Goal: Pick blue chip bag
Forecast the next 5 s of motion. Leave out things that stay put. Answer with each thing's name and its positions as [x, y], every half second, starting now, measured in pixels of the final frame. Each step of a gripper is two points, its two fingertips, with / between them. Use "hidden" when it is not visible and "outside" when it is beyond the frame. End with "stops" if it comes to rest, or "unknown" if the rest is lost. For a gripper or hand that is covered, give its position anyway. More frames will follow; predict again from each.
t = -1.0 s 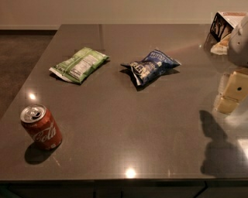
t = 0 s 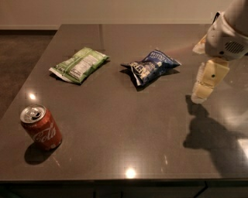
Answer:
blue chip bag: [151, 67] [151, 67] [151, 67] [151, 67] [151, 67] [151, 67] [149, 67] [147, 68] [144, 67] [146, 59] [150, 51]
robot gripper: [196, 102]/[194, 51] [183, 92]/[183, 47] [173, 84]/[174, 44] [170, 80]/[170, 43] [168, 78]/[170, 43] [165, 78]/[168, 45] [161, 75]/[165, 50] [158, 70]/[161, 55] [156, 63]/[158, 56] [160, 53]/[160, 49] [167, 45]/[166, 40]

